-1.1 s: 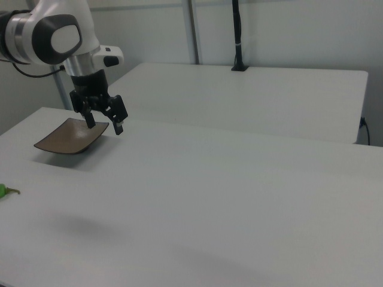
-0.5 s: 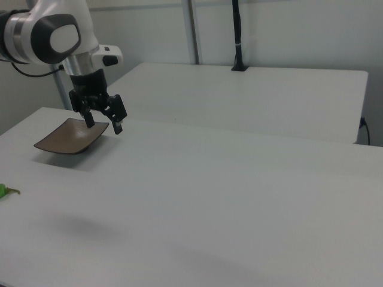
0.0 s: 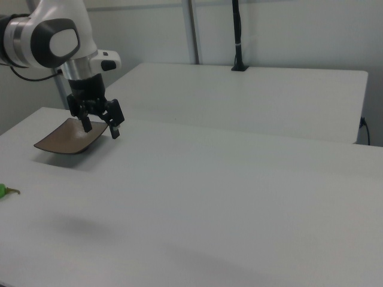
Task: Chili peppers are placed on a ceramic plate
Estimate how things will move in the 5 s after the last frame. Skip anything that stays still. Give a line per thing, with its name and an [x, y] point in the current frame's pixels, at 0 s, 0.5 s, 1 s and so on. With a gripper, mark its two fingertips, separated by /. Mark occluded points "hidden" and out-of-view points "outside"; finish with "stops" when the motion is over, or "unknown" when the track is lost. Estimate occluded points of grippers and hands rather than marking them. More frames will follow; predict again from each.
green chili pepper: [4, 191] [4, 191] [4, 191] [4, 191] [4, 191] [4, 191] [4, 191] [4, 191] [4, 187] [4, 183] [13, 164]
gripper: [116, 137]/[91, 131] [83, 138]/[62, 130] [26, 142]/[11, 132] [6, 150]/outside outside outside outside outside outside outside [3, 167]/outside

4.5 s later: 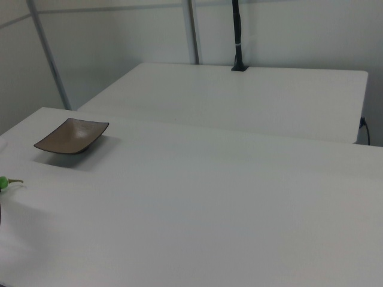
green chili pepper: [4, 182] [14, 163] [24, 144] [36, 134] [53, 137] [63, 139] stops
gripper: outside [5, 164]/[1, 157] [27, 143]/[24, 136] [51, 133]/[49, 125] [58, 136]/[55, 119] [56, 134]/[53, 114] [54, 140]/[43, 127] [76, 147]/[56, 143] [95, 136]/[73, 134] [100, 114]/[76, 109] [123, 119]/[98, 111]

